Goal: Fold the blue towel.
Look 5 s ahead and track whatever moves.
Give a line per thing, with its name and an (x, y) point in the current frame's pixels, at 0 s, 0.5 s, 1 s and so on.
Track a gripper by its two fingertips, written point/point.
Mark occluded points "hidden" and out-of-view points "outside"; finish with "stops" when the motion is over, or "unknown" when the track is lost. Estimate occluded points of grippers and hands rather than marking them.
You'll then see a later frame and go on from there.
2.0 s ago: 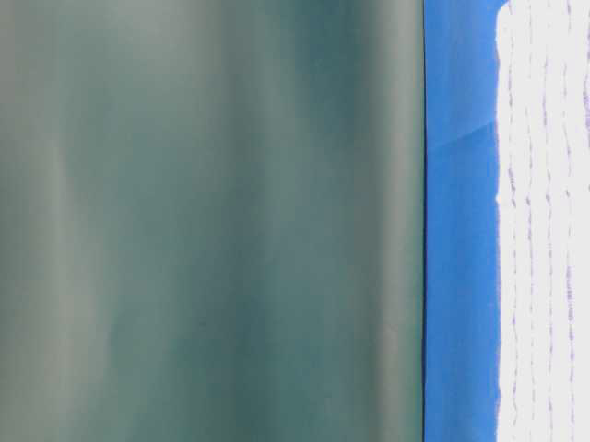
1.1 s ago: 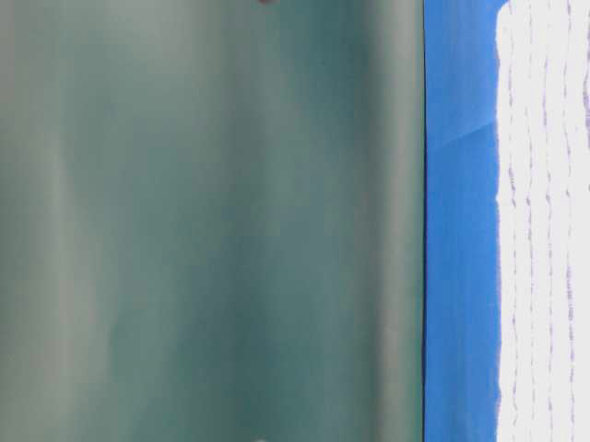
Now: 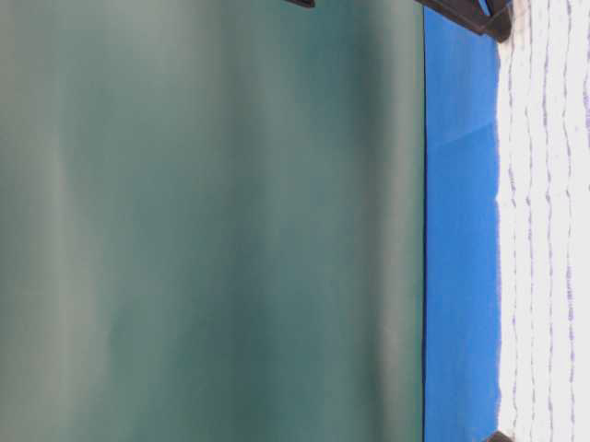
white towel with blue stripes: (546, 221) (545, 221) (542, 222) (550, 222) (566, 220) (582, 203) (584, 213) (585, 214) (585, 212) stops
right gripper: (507, 35)/(501, 40) (502, 40)/(496, 44) (491, 37)/(485, 42) outside outside outside outside outside outside outside outside

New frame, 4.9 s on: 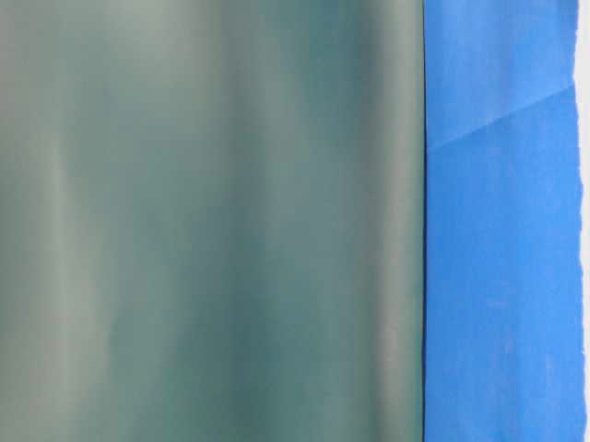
white towel with blue stripes: (585, 207) (584, 212) (554, 214) (523, 217) (487, 217) (458, 280) (488, 247) (483, 144) (479, 79) (502, 128) (520, 205)
left gripper: outside outside outside outside outside (418, 416)/(406, 407) (449, 230)/(437, 221) (453, 90)/(440, 84) (444, 2)/(431, 1) (507, 83)/(494, 77) (525, 203)/(512, 195)
right gripper: outside outside outside outside (382, 14)/(373, 20) (339, 130)/(332, 135) (315, 214)/(307, 219) (315, 201)/(309, 206) (324, 148)/(318, 153) (350, 164)/(342, 169) (382, 225)/(374, 230)

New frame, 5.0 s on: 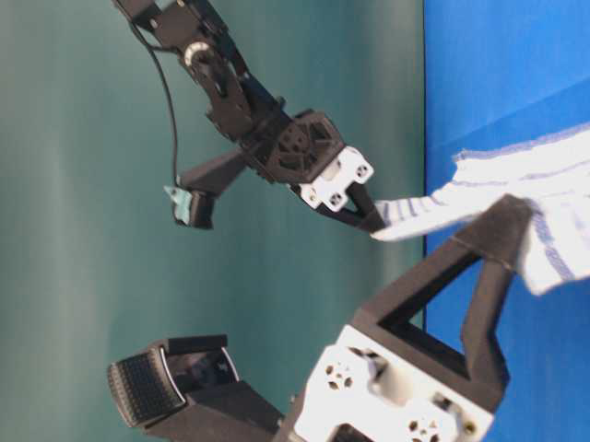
white towel with blue stripes: (521, 207) (523, 222) (528, 233) (529, 235) (529, 235) (529, 235) (529, 235) (529, 235) (526, 235) (517, 235) (509, 237)
left gripper: (525, 205)/(513, 198) (573, 223)/(557, 215) (502, 353)/(486, 340) (391, 375)/(376, 364) (372, 386)/(355, 376) (367, 382)/(352, 374) (387, 349)/(376, 343) (430, 308)/(422, 303) (463, 276)/(457, 271) (447, 282)/(442, 278) (439, 295)/(431, 290)
right gripper: (383, 227)/(375, 231) (407, 236)/(400, 241) (395, 223)/(389, 229) (368, 154)/(361, 160) (365, 74)/(347, 85) (370, 62)/(354, 71) (396, 101)/(387, 107) (437, 142)/(430, 148) (467, 176)/(461, 181) (451, 175)/(444, 180) (443, 173)/(436, 179)

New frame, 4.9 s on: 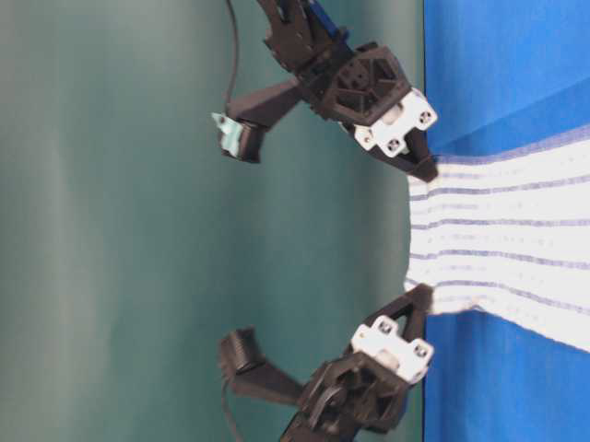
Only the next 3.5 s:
white towel with blue stripes: (507, 237) (518, 236) (530, 236) (543, 240) (556, 243) (564, 245) stops
left gripper: (431, 290)/(423, 285) (475, 316)/(465, 309) (516, 338)/(505, 330) (544, 349)/(537, 342) (573, 360)/(570, 354) (588, 367)/(588, 361) outside outside
right gripper: (436, 175)/(429, 180) (476, 163)/(467, 170) (513, 152)/(504, 161) (543, 145)/(537, 154) (572, 138)/(570, 147) (588, 134)/(588, 143) outside outside

